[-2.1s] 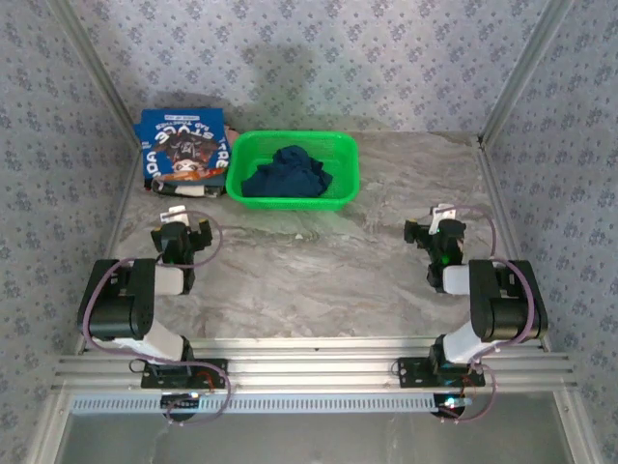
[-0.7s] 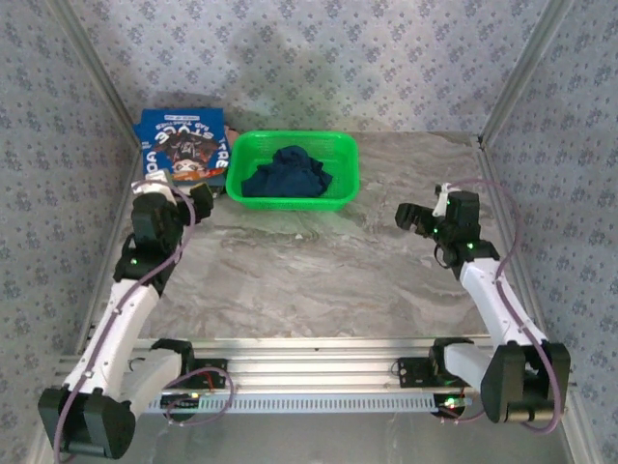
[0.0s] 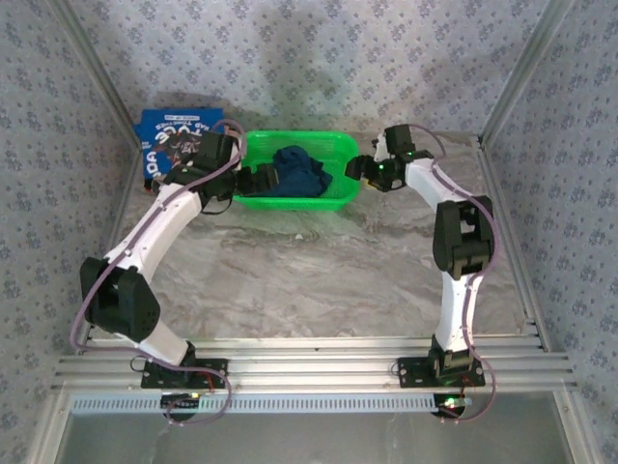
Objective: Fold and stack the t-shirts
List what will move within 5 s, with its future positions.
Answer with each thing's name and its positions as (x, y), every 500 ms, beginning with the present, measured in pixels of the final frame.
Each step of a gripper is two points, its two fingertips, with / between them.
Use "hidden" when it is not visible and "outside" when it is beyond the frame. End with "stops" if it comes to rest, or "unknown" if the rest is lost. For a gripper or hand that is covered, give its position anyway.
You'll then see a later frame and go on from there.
green plastic basket: (293, 170) (294, 175) (298, 201) (331, 197) (392, 181) (444, 174) (475, 173) stops
navy t-shirt with white cartoon print: (289, 176) (289, 182) (291, 210) (307, 192) (299, 136) (286, 143) (285, 195) (286, 220) (290, 228) stops
robot's left gripper: (239, 188)/(270, 179) (256, 179)/(284, 170) (279, 200)/(308, 197) (302, 202)/(303, 202) (287, 92)/(289, 91) (283, 139)/(284, 139) (285, 176)/(286, 175) (288, 200)/(289, 200) (276, 206)/(292, 198) (255, 228)/(272, 217) (260, 246)/(273, 237)
robot's right gripper: (347, 174)/(365, 182) (349, 182)/(352, 184) (356, 213)/(360, 214) (371, 222)/(374, 224) (423, 219)/(425, 223) (451, 222)/(450, 227) (467, 216)/(466, 220) (472, 209)/(471, 223) (435, 202)/(447, 230) (394, 227)/(416, 248) (311, 262)/(330, 262)

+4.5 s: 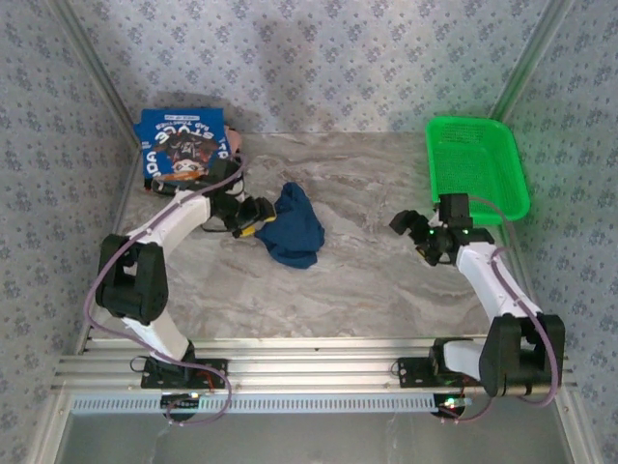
navy t-shirt with white cartoon print: (291, 228) (291, 227) (291, 226) (290, 225) (290, 225) (296, 215) (312, 195) (321, 181) (321, 177) (328, 179) (318, 168)
robot's left gripper: (255, 229)/(272, 218) (260, 246)/(273, 237) (266, 241)/(272, 237) (269, 237)/(270, 237) (271, 237)/(271, 237) (262, 229)/(263, 228) (250, 173)/(250, 173) (232, 135)/(232, 135) (220, 154)/(221, 154) (227, 170)/(227, 169) (222, 148)/(222, 148)
robot's right gripper: (393, 227)/(415, 248) (310, 262)/(329, 262) (298, 257)/(308, 256) (310, 253)/(311, 253) (300, 255)/(313, 253) (317, 234)/(318, 235) (339, 180)/(339, 181) (361, 135)/(362, 136) (401, 127)/(401, 127) (411, 120)/(412, 120) (389, 122)/(389, 122)

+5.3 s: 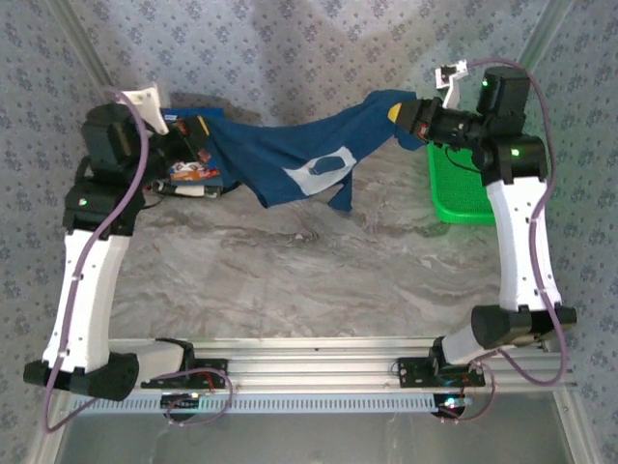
navy t-shirt with white cartoon print: (301, 153) (264, 178) (305, 229) (307, 235) (307, 235) (307, 234) (307, 233) (307, 233) (308, 235) (309, 230) (309, 225)
robot's left gripper: (201, 122)/(201, 122) (166, 79)/(167, 79) (242, 161)/(242, 161) (251, 156)/(272, 151) (265, 269)/(286, 260) (283, 288)/(299, 280) (299, 272)/(301, 271) (297, 268)/(303, 265) (292, 288)/(305, 283) (306, 261)/(308, 260) (305, 242)/(307, 241)
robot's right gripper: (391, 114)/(391, 114) (382, 163)/(382, 164) (370, 202)/(370, 202) (370, 211)/(375, 214) (374, 203)/(397, 211) (349, 244)/(369, 248) (336, 259)/(354, 262) (329, 253)/(347, 256) (326, 255)/(344, 258) (325, 257)/(340, 259) (329, 234)/(343, 237)

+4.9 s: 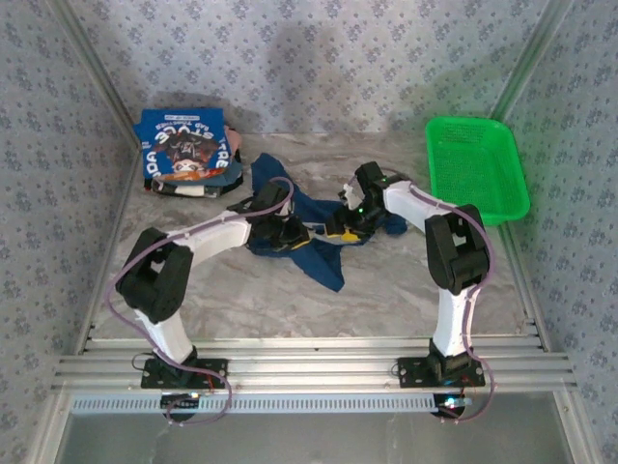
navy t-shirt with white cartoon print: (309, 225) (309, 225) (309, 225) (309, 225) (309, 225) (310, 221) (307, 218) (293, 219) (289, 225) (288, 225) (285, 187)
robot's left gripper: (305, 242)/(307, 241) (316, 227)/(320, 224) (288, 230)/(303, 220) (283, 268)/(297, 258) (290, 264)/(299, 258) (301, 254)/(301, 254) (265, 225)/(265, 225) (218, 231)/(218, 231) (218, 240)/(218, 240) (218, 240)/(218, 240) (189, 176)/(189, 176)
robot's right gripper: (327, 236)/(342, 239) (333, 238)/(348, 241) (334, 237)/(349, 241) (328, 225)/(348, 228) (332, 226)/(351, 230) (342, 226)/(362, 231) (389, 222)/(411, 234) (383, 217)/(401, 227) (367, 204)/(384, 212) (369, 221)/(370, 221) (385, 148)/(386, 148)

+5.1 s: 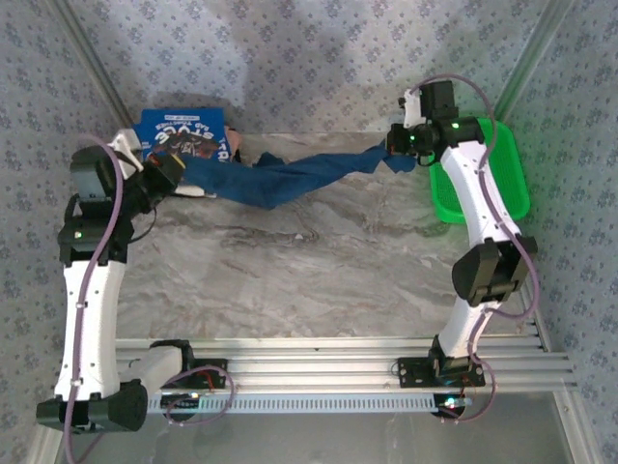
navy t-shirt with white cartoon print: (284, 177) (283, 209) (283, 212) (272, 216) (268, 217) (267, 215) (286, 173) (311, 121) (282, 207) (274, 237) (273, 241)
robot's left gripper: (180, 163)/(180, 163) (179, 181)/(179, 181) (190, 139)/(190, 139) (220, 139)/(220, 139) (220, 137)/(220, 137) (218, 141)/(218, 141) (187, 90)/(187, 90) (191, 32)/(191, 32) (177, 117)/(177, 117) (186, 170)/(186, 170) (186, 178)/(186, 178)
robot's right gripper: (391, 143)/(391, 144) (378, 182)/(379, 182) (403, 178)/(419, 182) (306, 216)/(323, 209) (270, 214)/(285, 206) (261, 192)/(262, 192) (314, 125)/(315, 125) (355, 96)/(355, 95) (301, 182)/(303, 182) (325, 250)/(341, 245) (324, 275)/(337, 271)

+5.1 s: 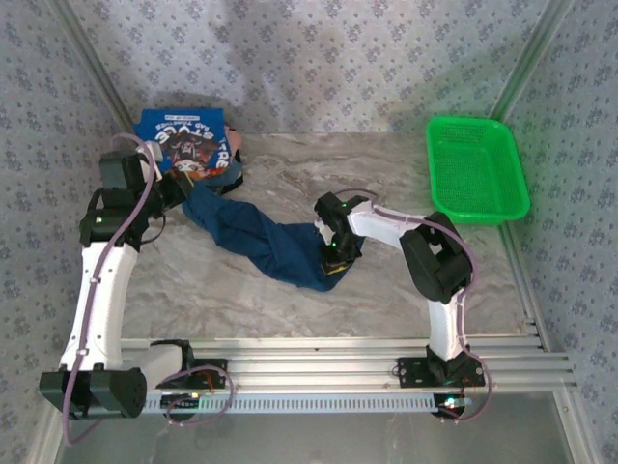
navy t-shirt with white cartoon print: (273, 242) (275, 239) (278, 238) (285, 245) (288, 248) (288, 249) (288, 249) (288, 250) (289, 251) stops
robot's left gripper: (186, 180)/(186, 180) (182, 184)/(182, 184) (166, 163)/(166, 163) (189, 194)/(189, 194) (194, 195)/(194, 195) (195, 195)/(195, 195) (193, 197)/(193, 197) (190, 196)/(190, 196) (189, 202)/(189, 202) (194, 204)/(194, 204) (202, 212)/(202, 212)
robot's right gripper: (329, 272)/(334, 270) (337, 241)/(338, 241) (352, 227)/(352, 227) (351, 220)/(364, 225) (360, 255)/(376, 257) (352, 254)/(361, 256) (358, 259)/(359, 259) (356, 230)/(357, 231) (360, 249)/(361, 250) (345, 224)/(357, 230) (355, 276)/(366, 284)

